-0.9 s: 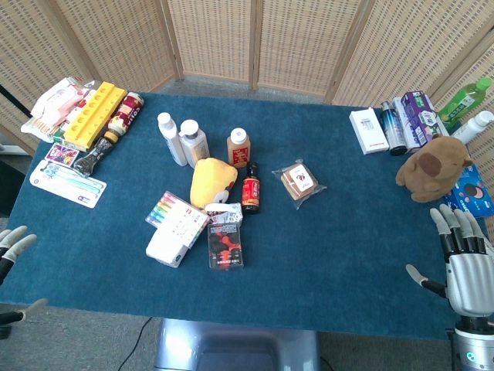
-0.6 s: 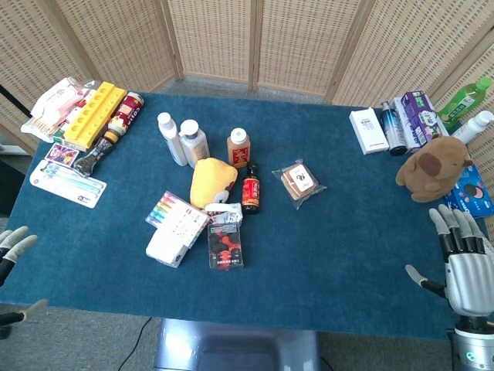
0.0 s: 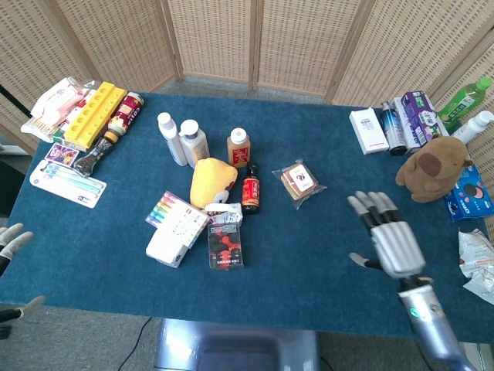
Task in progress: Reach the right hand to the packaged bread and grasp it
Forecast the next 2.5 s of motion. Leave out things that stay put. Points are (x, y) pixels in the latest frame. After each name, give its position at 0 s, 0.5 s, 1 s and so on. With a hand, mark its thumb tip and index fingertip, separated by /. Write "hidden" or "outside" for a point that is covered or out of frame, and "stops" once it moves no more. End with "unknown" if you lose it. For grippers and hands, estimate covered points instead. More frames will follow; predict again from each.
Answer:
left hand: (44, 298)/(32, 234) (44, 293)/(32, 230) (39, 290)/(24, 228) (36, 288)/(22, 226) (39, 289)/(25, 226) (42, 288)/(29, 226)
right hand: (351, 255)/(350, 198) (307, 232)/(297, 181) (293, 210)/(281, 163) (299, 201)/(292, 155) (307, 201)/(297, 165) (306, 197)/(294, 161)

